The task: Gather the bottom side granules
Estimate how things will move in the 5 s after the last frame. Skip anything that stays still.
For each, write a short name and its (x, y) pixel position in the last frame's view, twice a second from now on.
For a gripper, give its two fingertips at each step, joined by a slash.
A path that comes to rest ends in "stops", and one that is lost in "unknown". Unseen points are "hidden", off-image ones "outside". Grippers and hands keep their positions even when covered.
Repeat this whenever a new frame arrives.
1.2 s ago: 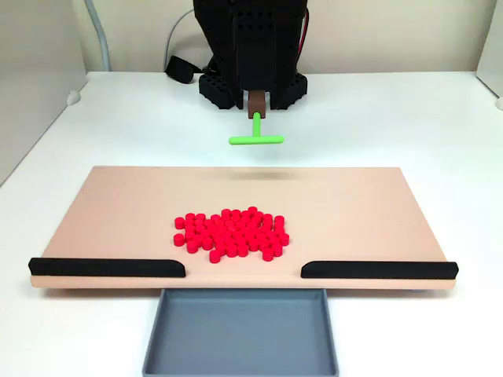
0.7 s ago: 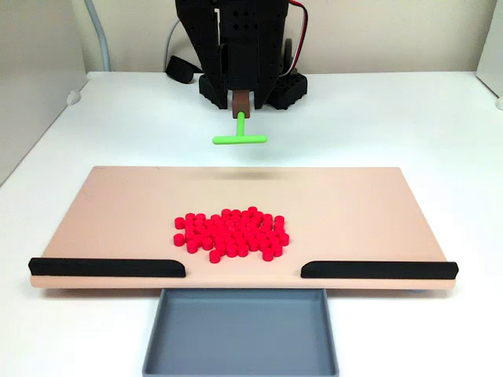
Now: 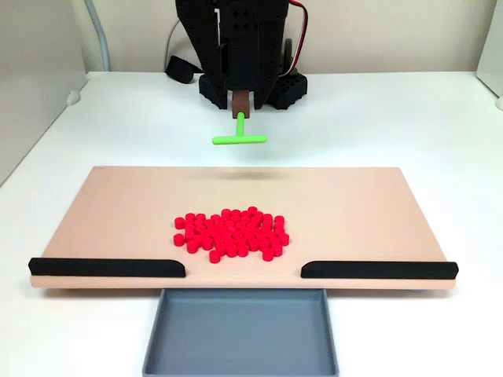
green T-shaped pusher with brown handle: (240, 120) (240, 120) (240, 121) (242, 128) (244, 147) (244, 165) (245, 179) (246, 187) (246, 197) (246, 199) (244, 174)
gripper: (232, 109)/(242, 109) (232, 109)/(242, 109) (232, 110)/(243, 110) (232, 115)/(242, 114) (236, 134)/(247, 134) (239, 154)/(250, 154) (239, 176)/(249, 176) (239, 187)/(249, 187) (238, 198)/(248, 198) (236, 202)/(246, 202) (235, 197)/(246, 197)

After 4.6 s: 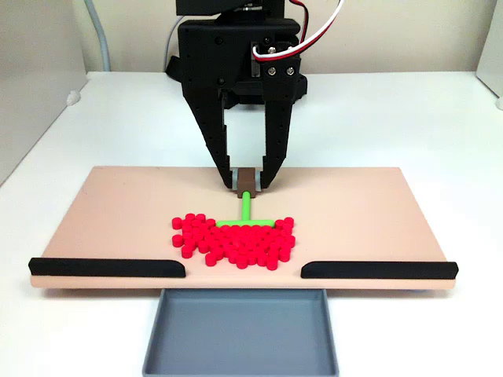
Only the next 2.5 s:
green T-shaped pusher with brown handle: (246, 200) (243, 170) (241, 143) (240, 127) (243, 121) (237, 119)
gripper: (236, 202)/(248, 202) (235, 192)/(247, 192) (234, 130)/(246, 130) (234, 118)/(246, 118) (233, 112)/(245, 112) (228, 110)/(239, 110)

